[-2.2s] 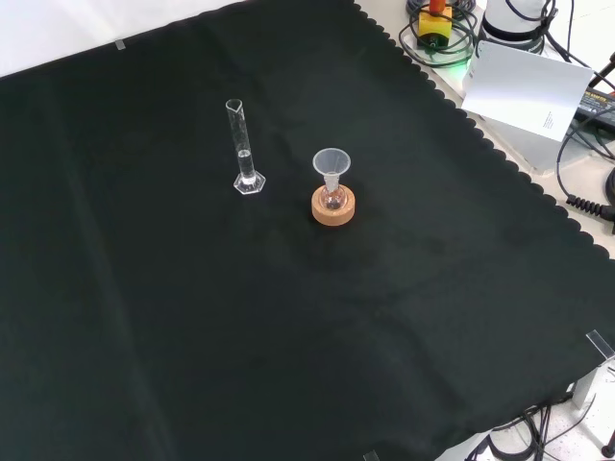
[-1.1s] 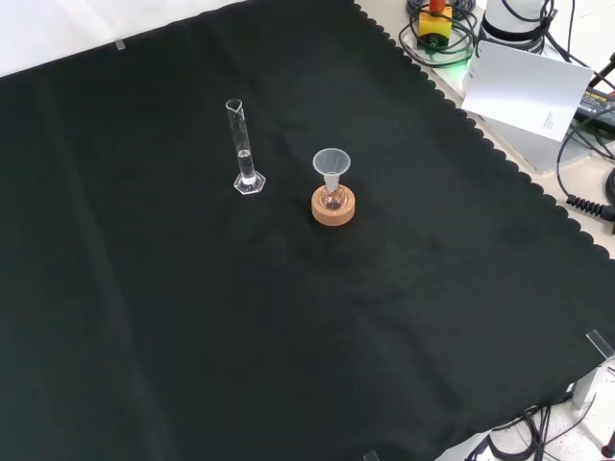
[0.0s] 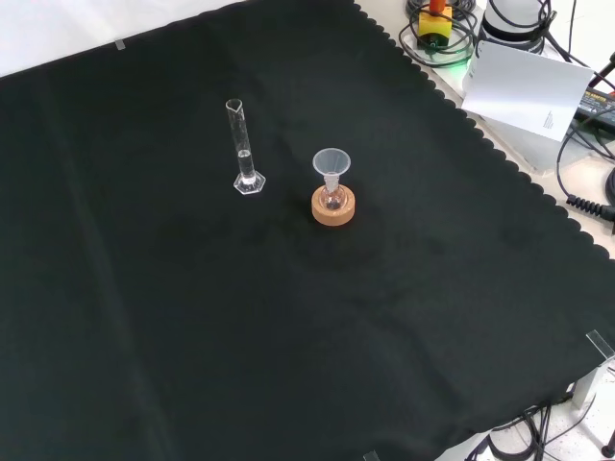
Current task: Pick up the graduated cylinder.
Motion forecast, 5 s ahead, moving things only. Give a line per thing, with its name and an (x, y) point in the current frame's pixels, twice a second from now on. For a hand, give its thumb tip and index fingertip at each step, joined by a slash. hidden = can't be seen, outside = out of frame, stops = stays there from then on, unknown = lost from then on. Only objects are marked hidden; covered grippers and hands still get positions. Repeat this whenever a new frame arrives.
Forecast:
five-fingered robot hand: outside (254, 18)/(199, 3) (242, 37)/(184, 22) outside outside (261, 98)/(200, 89) (265, 111)/(204, 103) (264, 122)/(204, 116) (264, 129)/(204, 125) (265, 136)/(206, 134) (262, 143)/(206, 141)

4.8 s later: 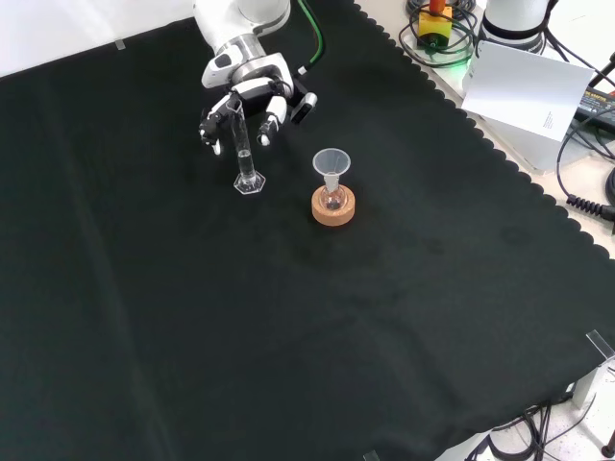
five-fingered robot hand: (263, 142)/(206, 139) (260, 144)/(207, 142) (258, 144)/(210, 143) (256, 145)/(211, 145) (256, 146)/(211, 146) (255, 147)/(212, 148) (255, 148)/(213, 150) (254, 149)/(214, 151) (252, 149)/(221, 153) (252, 150)/(227, 154) (253, 148)/(228, 152)

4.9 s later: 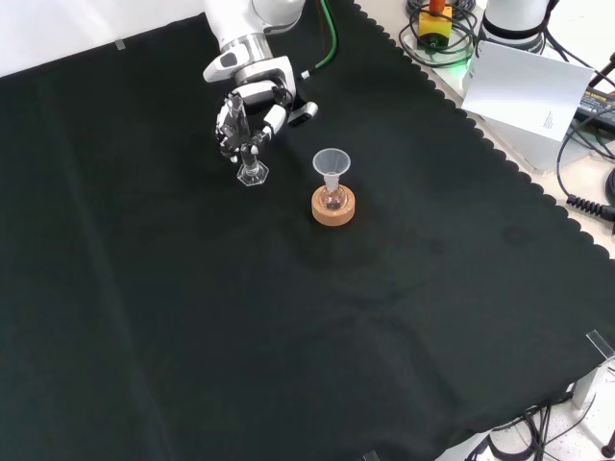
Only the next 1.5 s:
glass graduated cylinder: (245, 141) (243, 131) (243, 118) (250, 109)
five-fingered robot hand: (253, 150)/(229, 154) (252, 142)/(227, 145) (254, 130)/(230, 129) (260, 121)/(234, 118)

